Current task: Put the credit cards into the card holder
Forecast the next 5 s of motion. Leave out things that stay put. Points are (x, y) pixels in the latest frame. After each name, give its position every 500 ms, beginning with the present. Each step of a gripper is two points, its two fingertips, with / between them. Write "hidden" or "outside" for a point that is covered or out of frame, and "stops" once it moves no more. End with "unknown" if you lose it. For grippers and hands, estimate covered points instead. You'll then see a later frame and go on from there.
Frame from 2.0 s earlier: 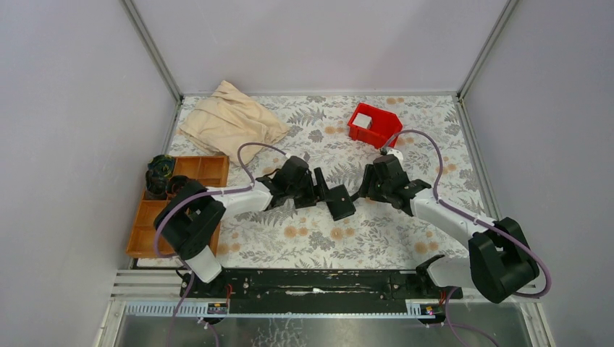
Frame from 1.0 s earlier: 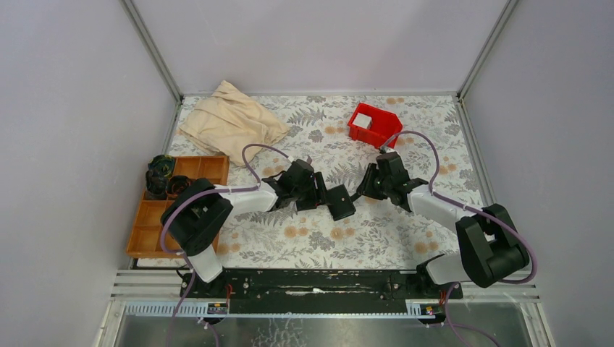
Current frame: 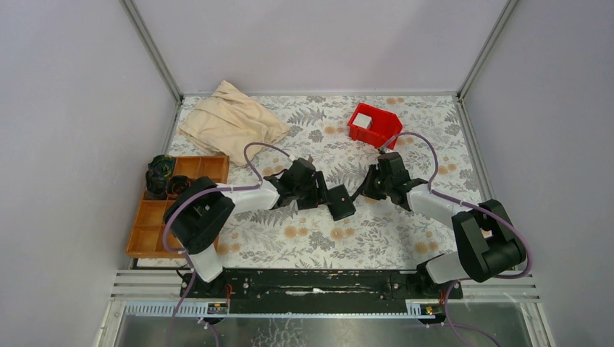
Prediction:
robot's left gripper: (318, 204)/(332, 200) (323, 202)/(336, 198) (327, 202)/(334, 200) stops
robot's right gripper: (358, 191)/(359, 191) (357, 192)/(357, 193) (357, 195)/(357, 195) (352, 200)/(353, 200) (349, 201)/(350, 201) (347, 201)/(350, 201) stops

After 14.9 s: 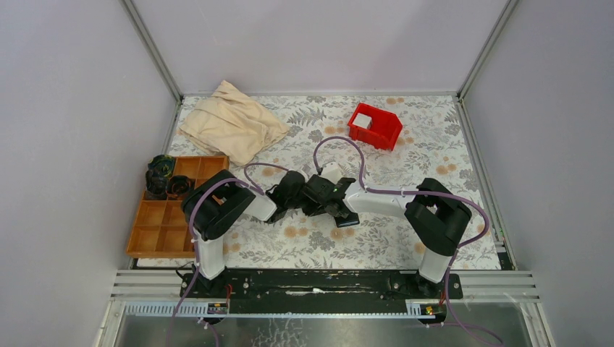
robot's right gripper: (345, 206)/(346, 205) (344, 205)/(346, 204) (335, 202)/(336, 201) (337, 191)/(340, 190) (346, 194)/(350, 193) (353, 201)/(358, 200) (356, 204)/(360, 203) stops

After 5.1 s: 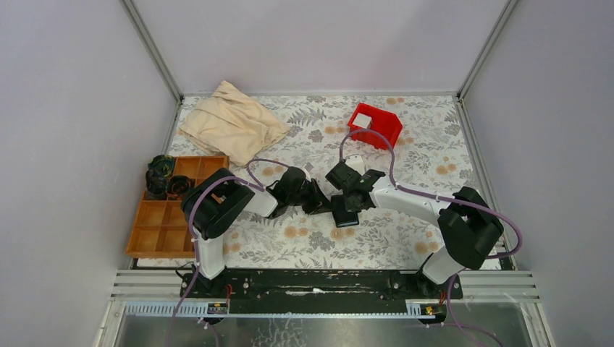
robot's left gripper: (332, 207)/(332, 207) (332, 207)/(332, 207) (333, 208)/(333, 208) (333, 207)/(333, 207) (334, 207)/(334, 207) (333, 208)/(333, 208) (333, 207)/(335, 206) (325, 198)/(337, 193) (317, 214)/(319, 214) (330, 213)/(331, 213) (323, 206)/(324, 206)
robot's right gripper: (357, 204)/(357, 204) (349, 203)/(349, 203) (346, 206)/(346, 206) (346, 206)/(346, 206) (346, 206)/(346, 206) (345, 207)/(345, 207) (340, 205)/(347, 204) (344, 190)/(352, 189) (369, 211)/(369, 211) (359, 215)/(359, 215) (352, 210)/(352, 210)

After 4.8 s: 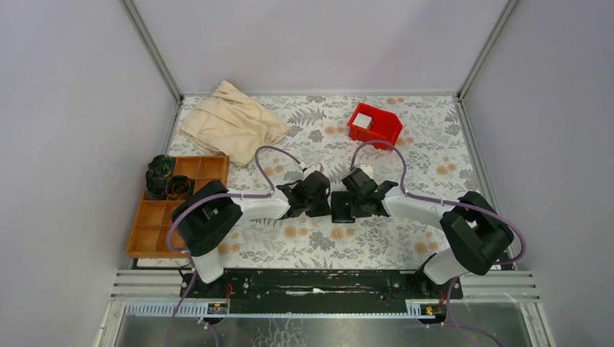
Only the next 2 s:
black card holder: (342, 207) (334, 201) stops
robot's left gripper: (328, 210)/(328, 210) (319, 205)/(319, 205) (305, 202)/(308, 201) (277, 180)/(285, 177) (243, 169)/(257, 164)
robot's right gripper: (356, 213)/(356, 213) (347, 207)/(347, 207) (349, 206)/(350, 206) (376, 178)/(388, 178) (406, 163)/(434, 171)

